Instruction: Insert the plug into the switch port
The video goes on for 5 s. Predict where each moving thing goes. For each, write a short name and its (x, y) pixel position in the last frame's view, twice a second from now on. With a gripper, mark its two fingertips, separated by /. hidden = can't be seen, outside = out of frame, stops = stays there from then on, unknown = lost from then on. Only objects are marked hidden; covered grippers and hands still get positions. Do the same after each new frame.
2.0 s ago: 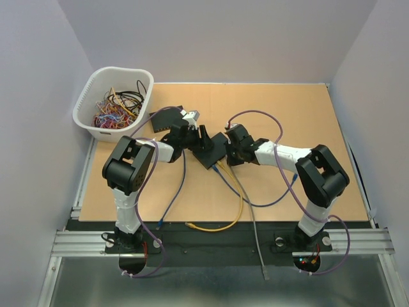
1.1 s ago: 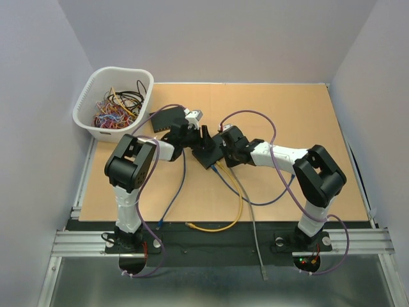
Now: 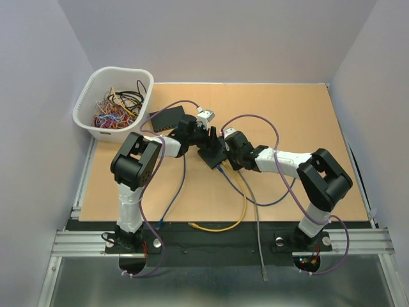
black network switch: (216, 151) (217, 151) (217, 151) (219, 149) (222, 147) (225, 147) (228, 148) (230, 148) (228, 150) (224, 145) (214, 130)
blue ethernet cable: (258, 193) (258, 193) (259, 192) (260, 190) (261, 189) (261, 189) (261, 189) (260, 190) (259, 191) (255, 186) (244, 171)
yellow ethernet cable: (228, 205) (229, 205) (231, 205) (233, 204) (233, 203) (233, 203) (234, 203) (233, 204) (231, 206) (228, 202) (221, 188)
grey ethernet cable: (256, 217) (259, 214) (263, 210) (263, 209) (263, 210) (263, 212) (263, 214) (263, 217) (261, 220) (256, 214) (240, 194)
robot's left gripper: (214, 142)/(221, 146) (215, 142)/(222, 146) (215, 142)/(222, 147) (215, 141)/(223, 146) (222, 139)/(228, 143) (225, 136)/(231, 140) (230, 137)/(239, 142) (231, 138)/(242, 142) (225, 134)/(238, 138) (209, 123)/(224, 127) (191, 138)/(207, 140)
robot's right gripper: (234, 162)/(234, 162) (235, 160)/(236, 159) (235, 159)/(236, 158) (234, 158)/(235, 158) (237, 158)/(238, 158) (238, 157)/(239, 157) (242, 159)/(243, 159) (243, 161)/(244, 161) (241, 162)/(243, 162) (237, 160)/(238, 160) (223, 141)/(224, 141)

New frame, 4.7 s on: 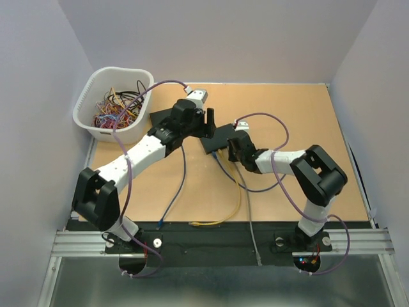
black network switch: (219, 139) (211, 123) (207, 112) stops
blue ethernet cable: (251, 179) (240, 165) (233, 155) (232, 151) stops
yellow ethernet cable: (225, 196) (218, 183) (203, 165) (196, 159) stops
grey ethernet cable: (248, 205) (234, 187) (225, 173) (223, 169) stops
robot's left gripper: (200, 125)/(216, 128) (188, 139)/(204, 141) (183, 142)/(199, 144) (177, 142)/(193, 143) (168, 134)/(185, 134) (161, 139)/(178, 137) (139, 143)/(157, 139) (119, 146)/(136, 140) (124, 158)/(143, 155) (123, 151)/(143, 147) (123, 151)/(143, 147)
robot's right gripper: (230, 152)/(231, 152) (221, 135)/(222, 136) (215, 122)/(216, 123) (218, 121)/(228, 121) (231, 116)/(245, 115) (239, 146)/(257, 141) (238, 148)/(256, 144) (236, 152)/(254, 148) (237, 160)/(256, 154) (254, 158)/(275, 155) (277, 152)/(298, 154)

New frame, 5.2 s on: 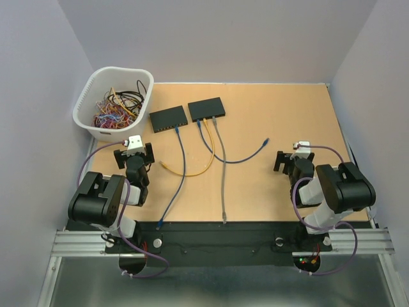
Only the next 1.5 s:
robot's right gripper: (278, 156)/(298, 157) (279, 148)/(299, 150) stops

